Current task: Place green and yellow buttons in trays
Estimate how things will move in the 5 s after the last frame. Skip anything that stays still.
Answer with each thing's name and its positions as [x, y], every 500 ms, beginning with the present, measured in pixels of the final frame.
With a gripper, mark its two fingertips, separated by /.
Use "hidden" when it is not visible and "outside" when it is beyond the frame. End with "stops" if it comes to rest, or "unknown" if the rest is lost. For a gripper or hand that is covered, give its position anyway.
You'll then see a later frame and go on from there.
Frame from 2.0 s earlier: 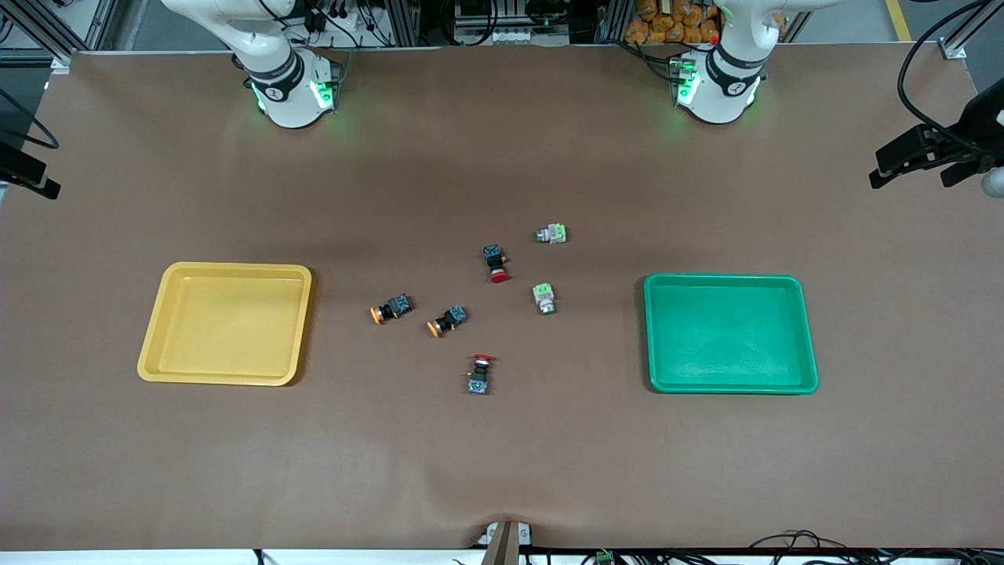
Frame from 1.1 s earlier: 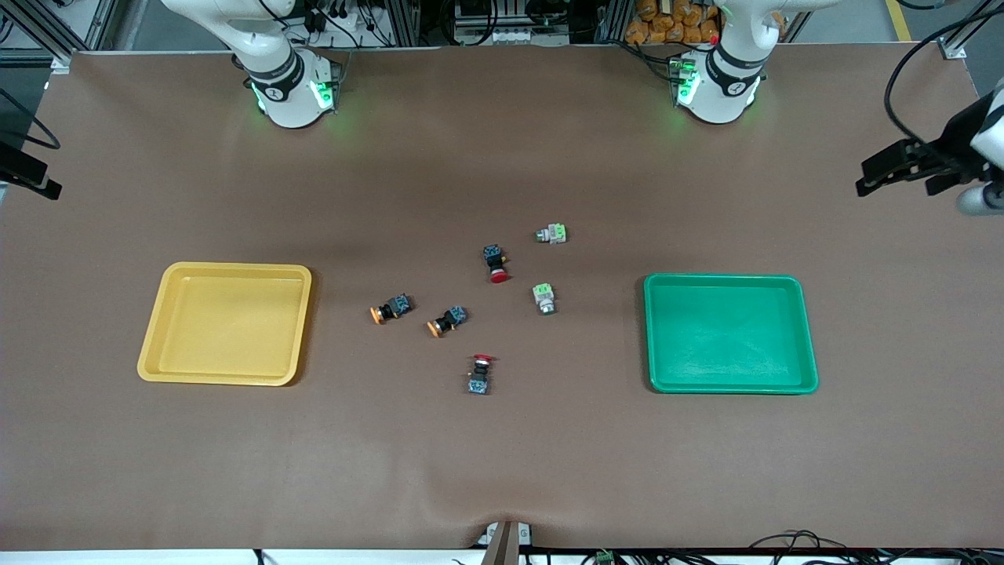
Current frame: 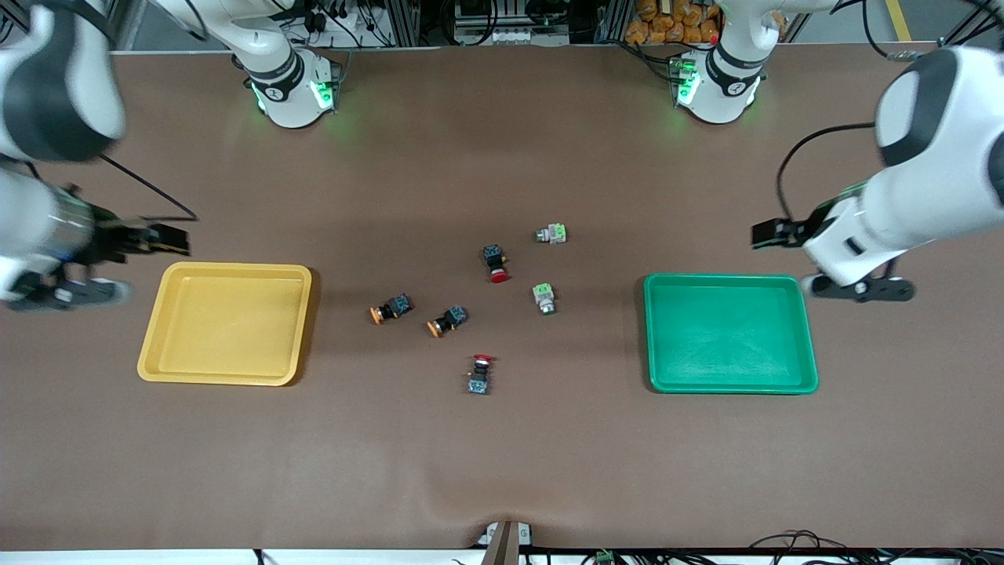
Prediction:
robot's left gripper: [755, 247]/[811, 249] [681, 280]/[733, 278] [603, 309]/[650, 302] [550, 314]/[592, 304] [529, 317]/[569, 306] [530, 312]/[561, 302] [533, 306]/[551, 301] [565, 324]/[583, 320] [632, 331]/[650, 328] [671, 337]/[690, 335] [674, 339]/[693, 337]
robot's right gripper: [128, 257]/[187, 250] [145, 265]/[202, 258] [147, 265]/[203, 258] [148, 264]/[204, 257] [148, 264]/[203, 257] [147, 264]/[203, 257] [147, 264]/[203, 257] [147, 264]/[203, 258] [179, 266]/[229, 259] [211, 284]/[258, 279] [246, 306]/[292, 307]

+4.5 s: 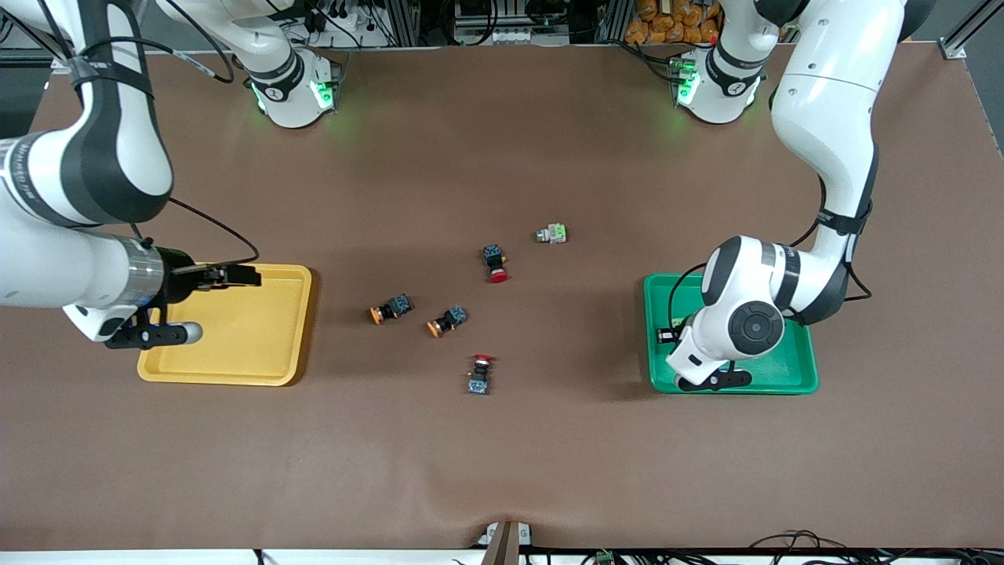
yellow button with dark body: [391, 308] [391, 308] [391, 308] [391, 308] [391, 308] [391, 308] [391, 308] [383, 312] [336, 325] [214, 330] [218, 340]
robot's left gripper: [671, 337]/[690, 335] [674, 339]/[693, 337] [669, 341]/[700, 338] [662, 343]/[704, 339] [644, 325]/[688, 322] [600, 305]/[643, 300] [553, 270]/[594, 262] [529, 249]/[567, 242] [525, 240]/[563, 233] [534, 240]/[572, 235] [545, 239]/[565, 236]
robot's right gripper: [210, 284]/[257, 279] [245, 305]/[291, 306] [282, 328]/[326, 336] [327, 325]/[365, 342] [342, 313]/[376, 334] [364, 301]/[395, 325] [378, 294]/[407, 319] [390, 299]/[403, 310] [346, 316]/[362, 325] [220, 323]/[239, 327] [172, 317]/[196, 319]

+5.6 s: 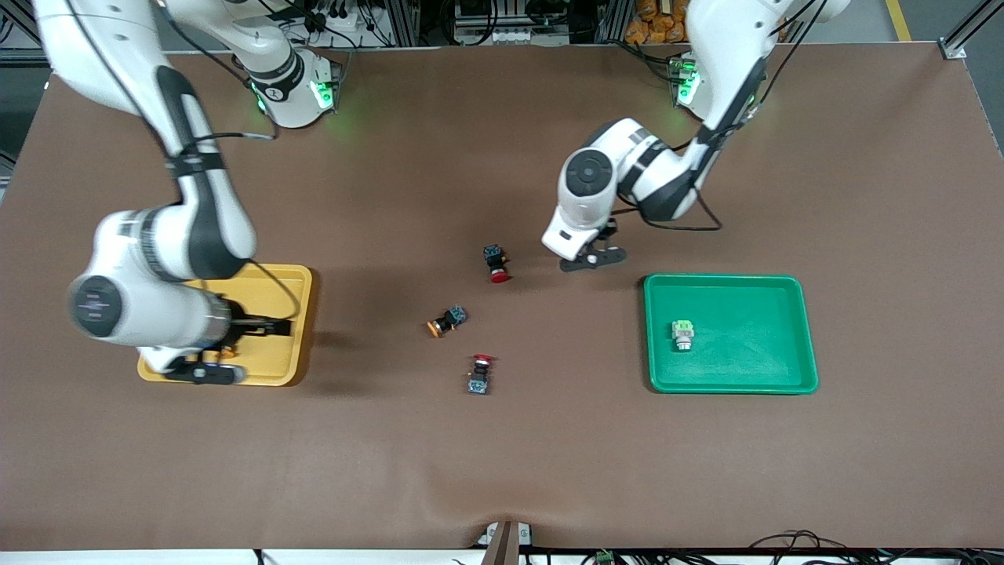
yellow button with dark body: [447, 322] [447, 322] [447, 322] [447, 322] [440, 324] [397, 336] [289, 355] [222, 346] [226, 338] [243, 347] [260, 356]
robot's left gripper: [572, 247]/[587, 244] [662, 283]/[678, 282] [733, 299]/[748, 302] [724, 308]/[761, 319] [737, 319]/[779, 331] [760, 326]/[808, 339] [779, 316]/[835, 327] [787, 291]/[850, 302] [831, 229]/[902, 234] [854, 158]/[929, 160] [881, 159]/[955, 157]
robot's right gripper: [243, 326]/[287, 329] [332, 326]/[372, 341] [396, 313]/[427, 340] [426, 307]/[453, 336] [442, 310]/[459, 328] [398, 323]/[413, 334] [292, 347]/[311, 352] [209, 342]/[227, 338] [227, 332]/[244, 326] [202, 320]/[242, 306] [143, 260]/[193, 255]

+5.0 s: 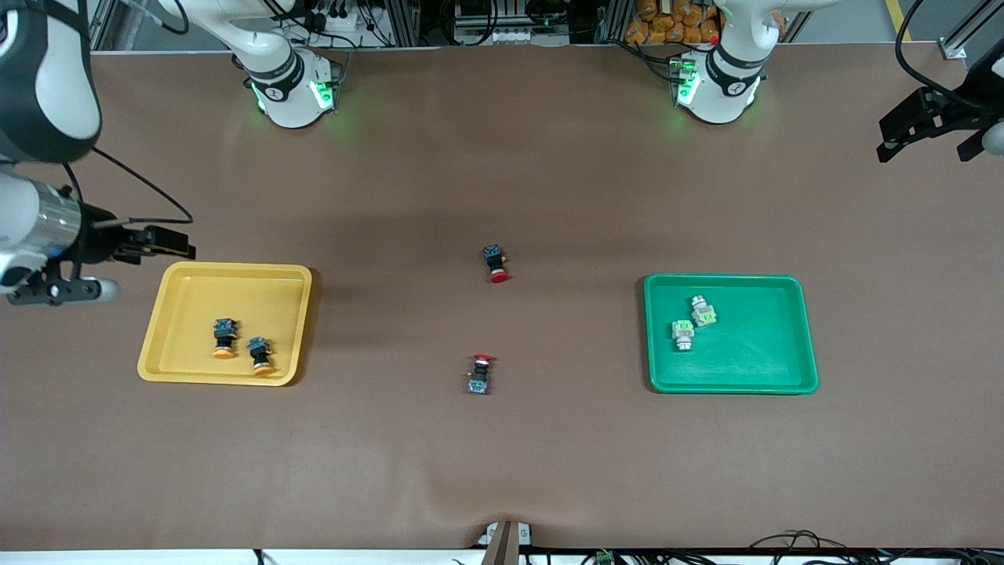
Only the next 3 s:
robot's left gripper: [881, 160]/[955, 157] [880, 163]/[953, 161] [866, 187]/[936, 186] [870, 187]/[940, 186] [881, 188]/[950, 185] [880, 188]/[950, 185] [874, 188]/[941, 186]
robot's right gripper: [143, 259]/[193, 254] [99, 218]/[154, 217] [78, 177]/[137, 178] stops

